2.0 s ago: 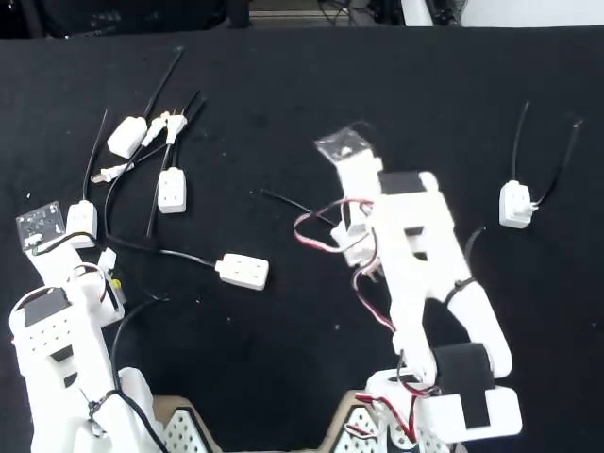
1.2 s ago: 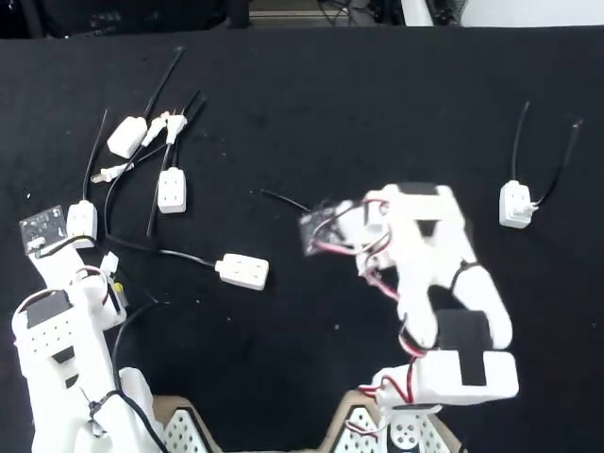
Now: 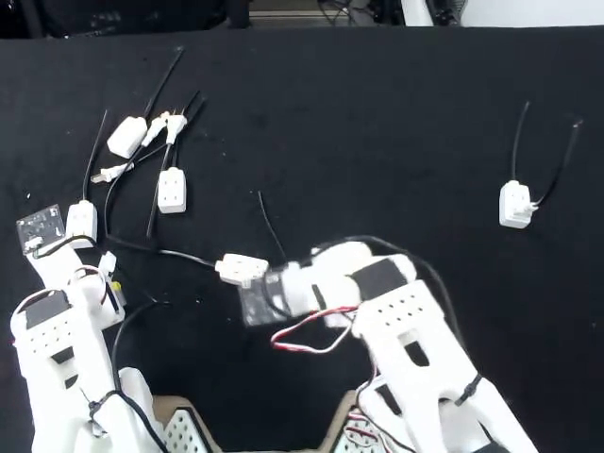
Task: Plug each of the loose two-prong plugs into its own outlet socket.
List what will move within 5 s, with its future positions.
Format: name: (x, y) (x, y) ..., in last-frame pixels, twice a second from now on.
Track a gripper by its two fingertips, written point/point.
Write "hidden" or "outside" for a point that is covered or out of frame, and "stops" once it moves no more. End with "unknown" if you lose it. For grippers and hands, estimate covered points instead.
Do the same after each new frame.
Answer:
white plug with black cord: (298, 277) (307, 280) (334, 288) (342, 279) (336, 275) (331, 272) (323, 275) (315, 278) (328, 287) hidden (367, 257)
right gripper: (311, 296)/(316, 274) (318, 297)/(329, 282) (338, 293)/(348, 280) (349, 287)/(359, 273) (347, 291)/(349, 272) (345, 294)/(340, 271) (334, 296)/(336, 276) (323, 297)/(332, 282) (333, 296)/(343, 284) (366, 274)/(379, 268) (370, 246)/(386, 242)

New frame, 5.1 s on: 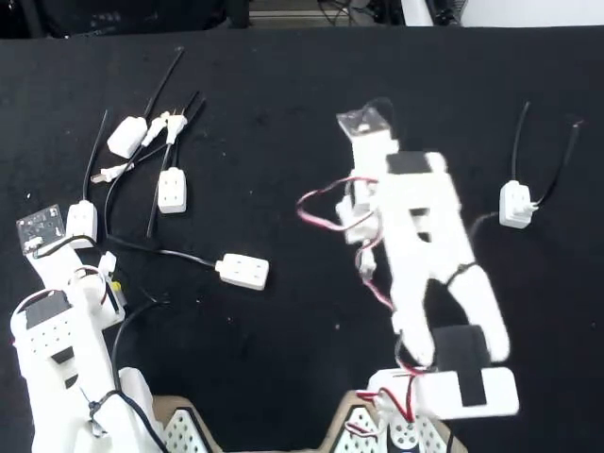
right gripper: (366, 242)/(383, 236) (386, 250)/(384, 225) (376, 261)/(370, 238) (366, 268)/(362, 249) (365, 264)/(372, 253) (369, 267)/(373, 254) (372, 268)/(369, 254) (369, 267)/(367, 254) (365, 266)/(365, 254) (352, 266)/(361, 257) (355, 271)/(364, 262)

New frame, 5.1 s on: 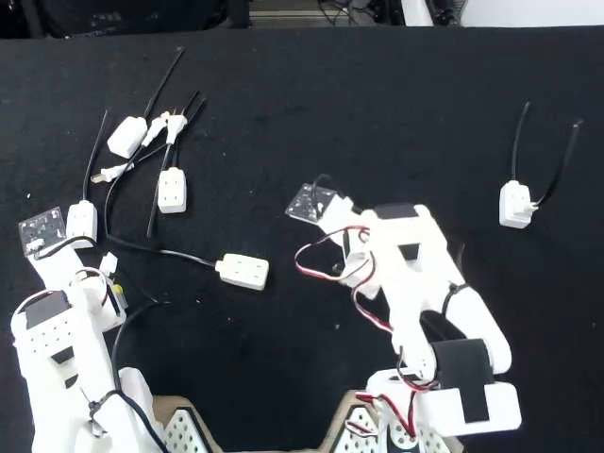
white plug with black cord: hidden hidden (330, 259) (306, 252) (302, 255) (302, 254) (285, 260) (248, 274) (246, 274) (248, 279) (249, 282)
left gripper: (92, 290)/(112, 286) (92, 290)/(112, 286) (92, 290)/(112, 286) (89, 239)/(117, 235) (136, 219)/(168, 220) (153, 213)/(186, 217) (165, 210)/(202, 210) (183, 216)/(219, 216) (194, 225)/(229, 229) (204, 218)/(239, 224) (206, 215)/(240, 222)
right gripper: (356, 272)/(365, 263) (356, 274)/(365, 265) (322, 257)/(332, 247) (295, 245)/(307, 236) (291, 249)/(303, 240) (291, 248)/(303, 239) (274, 255)/(286, 244) (237, 271)/(248, 260) (235, 272)/(246, 260) (237, 276)/(247, 265) (237, 280)/(247, 268)

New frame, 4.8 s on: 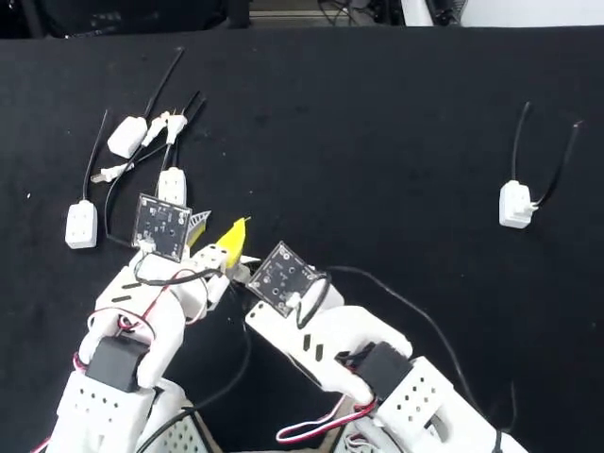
white plug with black cord: (248, 283) (249, 281) (249, 282) (247, 289) (256, 294) (266, 297) (266, 297) (266, 297) (267, 295) stops
left gripper: (210, 211)/(245, 219) (199, 220)/(233, 225) (193, 220)/(227, 225) (202, 217)/(236, 223) (209, 222)/(242, 230) (203, 223)/(237, 229) (209, 225)/(243, 233) (211, 226)/(244, 235) (195, 220)/(229, 226) (179, 214)/(214, 217) (166, 212)/(201, 214)
right gripper: (237, 280)/(246, 269) (238, 279)/(248, 267) (238, 281)/(247, 269) (237, 288)/(246, 276) (247, 294)/(255, 281) (257, 296)/(265, 284) (256, 296)/(265, 284) (256, 296)/(264, 284) (257, 294)/(265, 282) (257, 292)/(266, 281) (256, 289)/(266, 278)

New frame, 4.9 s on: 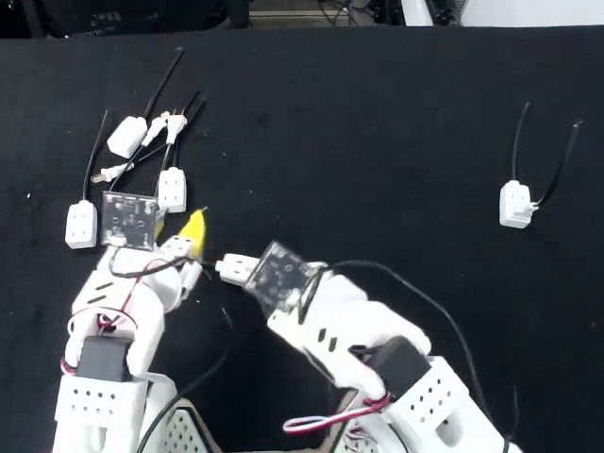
white plug with black cord: (268, 293) (262, 285) (257, 277) (267, 274) (296, 260) (329, 252) (332, 260) (298, 246) (233, 273) (226, 286) (228, 287)
left gripper: (166, 209)/(202, 210) (164, 228)/(199, 230) (162, 247)/(195, 250) (168, 263)/(198, 265) (171, 270)/(199, 272) (171, 276)/(196, 278) (171, 281)/(195, 283) (151, 240)/(184, 240) (155, 217)/(190, 217) (174, 226)/(207, 228) (174, 231)/(207, 233)
right gripper: (258, 291)/(267, 279) (252, 282)/(262, 271) (245, 274)/(257, 263) (255, 266)/(266, 255) (284, 250)/(296, 241) (317, 239)/(331, 233) (321, 247)/(334, 241) (286, 238)/(298, 229) (222, 267)/(233, 257) (215, 280)/(226, 270) (217, 281)/(228, 271)

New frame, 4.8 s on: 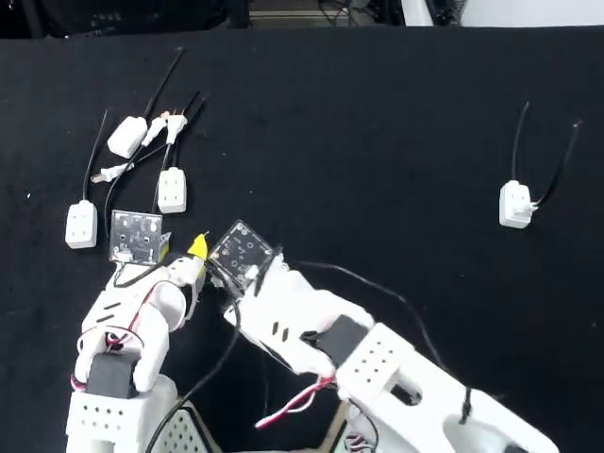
left gripper: (171, 233)/(204, 235) (178, 228)/(212, 230) (185, 224)/(219, 227) (190, 226)/(222, 232) (195, 229)/(226, 237) (195, 235)/(224, 241) (193, 243)/(220, 245) stops

